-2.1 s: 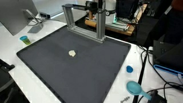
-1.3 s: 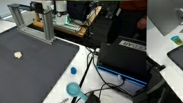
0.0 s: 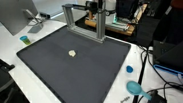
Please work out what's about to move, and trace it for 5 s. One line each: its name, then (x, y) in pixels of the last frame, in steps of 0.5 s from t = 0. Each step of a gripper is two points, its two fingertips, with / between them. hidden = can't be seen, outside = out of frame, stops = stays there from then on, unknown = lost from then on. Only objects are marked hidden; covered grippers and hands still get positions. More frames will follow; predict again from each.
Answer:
gripper: outside outside outside outside outside (84, 1)/(93, 2) (85, 3)/(93, 5) (86, 4)/(94, 5) stops

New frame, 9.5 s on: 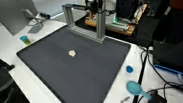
wooden roller with black grip block: (91, 15) (91, 15) (91, 15) (91, 15) (91, 15) (91, 15) (90, 15) (85, 14) (78, 15) (76, 20) (70, 31)
gripper: (86, 3)/(94, 4) (85, 2)/(92, 3) (86, 3)/(92, 4) (87, 3)/(93, 4) (88, 4)/(93, 5) (88, 4)/(93, 5) (88, 4)/(93, 5) (82, 1)/(86, 1) (74, 2)/(80, 3) (73, 4)/(79, 5) (65, 18)/(70, 20)

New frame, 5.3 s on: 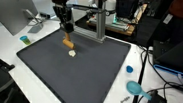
wooden roller with black grip block: (68, 37) (68, 39) (69, 43) (69, 44) (68, 45) (68, 46) (67, 47) (67, 49) (69, 49) (67, 48) (68, 47)
gripper: (63, 25)/(68, 27) (64, 28)/(68, 30) (65, 32)/(69, 34) (65, 34)/(68, 36) (64, 36)/(68, 38) (63, 36)/(67, 39) (61, 38)/(65, 41) (60, 41)/(63, 43) (65, 39)/(69, 41) (63, 37)/(67, 40) (64, 37)/(68, 39)

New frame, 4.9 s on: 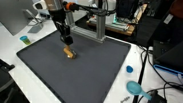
wooden roller with black grip block: (68, 47) (69, 46) (69, 46) (70, 46) (75, 44) (76, 38) (76, 33) (72, 33) (72, 35) (70, 37) (70, 40)
gripper: (64, 37)/(67, 40) (65, 36)/(68, 39) (65, 36)/(68, 39) (65, 36)/(69, 39) (69, 36)/(73, 38) (70, 31)/(75, 33) (72, 23)/(79, 24) (65, 24)/(72, 24) (68, 27)/(75, 27) (64, 30)/(71, 28) (65, 35)/(71, 32)

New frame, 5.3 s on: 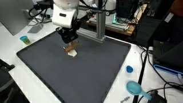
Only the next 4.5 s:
wooden roller with black grip block: (71, 42) (73, 46) (73, 47) (68, 46) (69, 43) (69, 41) (69, 44) (70, 48) stops
gripper: (67, 38)/(73, 35) (73, 43)/(79, 41) (74, 44)/(79, 41) (64, 43)/(70, 40) (67, 41)/(73, 38) (67, 35)/(73, 32) (66, 38)/(72, 35) (68, 44)/(74, 41) (70, 45)/(76, 42) (69, 46)/(74, 42)

